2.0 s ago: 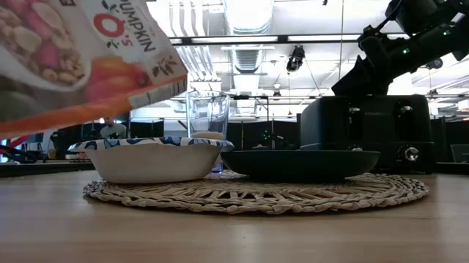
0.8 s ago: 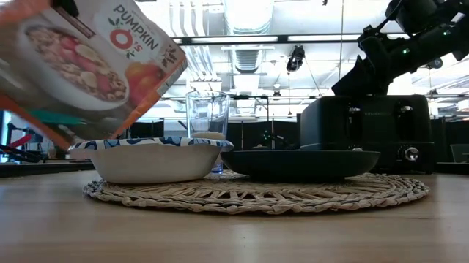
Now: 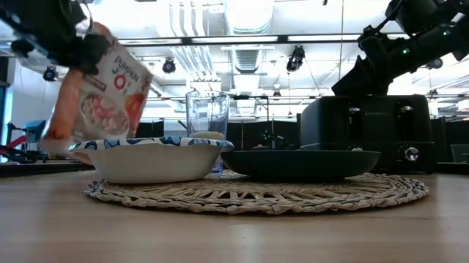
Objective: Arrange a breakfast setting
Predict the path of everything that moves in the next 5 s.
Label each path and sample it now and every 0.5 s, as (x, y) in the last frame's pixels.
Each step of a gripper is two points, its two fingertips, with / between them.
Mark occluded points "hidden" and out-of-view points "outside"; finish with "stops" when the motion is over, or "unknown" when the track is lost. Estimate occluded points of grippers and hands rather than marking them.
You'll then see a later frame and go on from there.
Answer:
orange and white cereal bag: (99, 95) (97, 109) (93, 113) (96, 113) (99, 114) (103, 111) stops
left gripper: (97, 74)/(94, 72) (90, 92)/(88, 91) (86, 100)/(84, 99) (91, 96)/(88, 94) (97, 77)/(92, 77) (110, 46)/(103, 46) (127, 33)/(117, 34) (160, 48)/(150, 50) (170, 29)/(162, 31) (173, 5)/(167, 8) (175, 4)/(169, 7)

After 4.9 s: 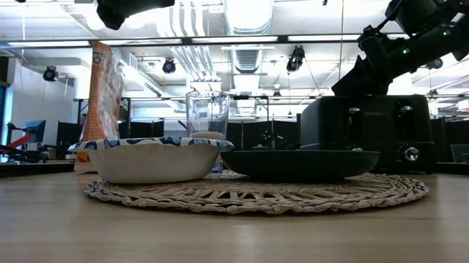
left gripper: (174, 3)/(169, 6) (179, 7)/(173, 11) (188, 12)/(185, 23) (204, 15)/(202, 31) (236, 12)/(230, 27) (233, 17)/(227, 30) (231, 11)/(226, 26) (229, 9)/(223, 25) (227, 10)/(221, 27) stops
right gripper: (331, 88)/(336, 96) (331, 88)/(336, 96) (331, 88)/(336, 96) (329, 87)/(334, 95) (320, 77)/(324, 85) (324, 59)/(328, 66) (351, 77)/(365, 79) (357, 91)/(372, 91) (356, 105)/(368, 104) (357, 113)/(370, 113) (357, 113)/(364, 113)

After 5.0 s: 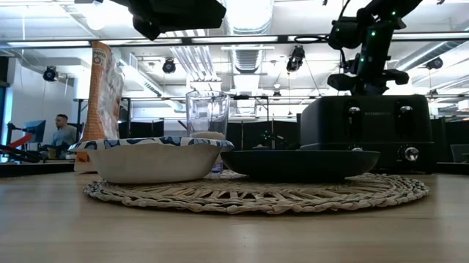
brown bagel: hidden hidden hidden (361, 99) (347, 70) (324, 74) (311, 104) (302, 133) (296, 140) (294, 143) (293, 143)
right gripper: (357, 113)/(364, 113) (358, 115)/(365, 115) (359, 116)/(366, 116) (352, 94)/(360, 93) (340, 62)/(349, 64) (317, 62)/(327, 66) (301, 88)/(312, 92) (289, 115)/(301, 119) (283, 124)/(295, 128) (281, 129)/(293, 132) (281, 129)/(293, 132)

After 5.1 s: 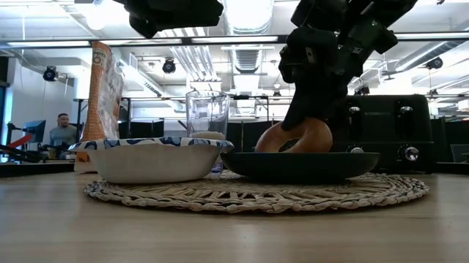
left gripper: (223, 7)/(218, 24) (223, 7)/(218, 24) (218, 10)/(213, 26) (211, 11)/(208, 25) (204, 10)/(204, 22) (197, 9)/(199, 19) (195, 4)/(198, 16) stops
right gripper: (281, 129)/(293, 132) (281, 130)/(295, 133) (303, 109)/(318, 138) outside outside outside outside outside outside outside outside

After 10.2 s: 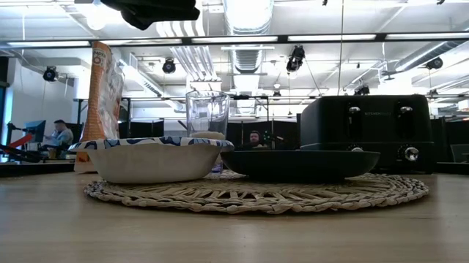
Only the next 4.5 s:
red apple: hidden (362, 47) (313, 77) (283, 104) (268, 124) (261, 138) (261, 147) (265, 149) (261, 154) (265, 158)
left gripper: (196, 2)/(199, 16) (199, 1)/(201, 15) (199, 0)/(197, 12) (198, 0)/(195, 9) stops
right gripper: outside (355, 29)/(374, 39) (303, 64)/(323, 72) (272, 91)/(294, 101) (258, 110)/(280, 122) (250, 125)/(273, 134) (250, 136)/(272, 144) (253, 137)/(276, 146) (253, 134)/(275, 143) (272, 112)/(276, 113)

